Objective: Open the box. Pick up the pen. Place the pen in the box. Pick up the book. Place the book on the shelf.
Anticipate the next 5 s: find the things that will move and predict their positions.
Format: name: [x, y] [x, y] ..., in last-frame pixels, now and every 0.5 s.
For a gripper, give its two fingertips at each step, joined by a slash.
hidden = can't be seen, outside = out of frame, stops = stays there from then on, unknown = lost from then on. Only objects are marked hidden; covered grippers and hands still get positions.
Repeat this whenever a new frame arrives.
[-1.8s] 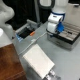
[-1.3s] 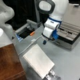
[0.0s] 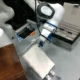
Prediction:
white spiral notebook: [39, 61] [39, 61] [39, 61] [39, 61] [39, 61] [40, 61] [40, 59] [41, 56] [41, 52] [40, 46] [38, 41]
gripper: [39, 47]/[41, 46] [37, 49]/[39, 49] [37, 51]/[38, 51] [37, 50]/[38, 51] [38, 51]/[38, 51] [38, 51]/[38, 51] [39, 50]/[39, 50] [40, 47]/[39, 47] [40, 42]/[40, 42] [41, 34]/[41, 35] [40, 29]/[40, 30]

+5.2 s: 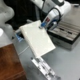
white spiral notebook: [38, 38] [33, 35] [27, 36] [17, 40] [10, 46] [7, 48] [7, 48] stops
gripper: [39, 28]/[39, 28] [36, 24]/[36, 25] [31, 25]/[31, 26] [24, 29]/[23, 29] [16, 34]/[16, 34] [12, 34]/[12, 34] [9, 34]/[10, 36] [10, 33]/[11, 35] [17, 30]/[18, 31] [22, 25]/[25, 26] [27, 25]/[31, 24]

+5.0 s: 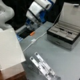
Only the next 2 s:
gripper: [27, 25]/[31, 24] [33, 30]/[40, 25] [39, 32]/[47, 25] [41, 35]/[49, 27] [41, 36]/[48, 29]

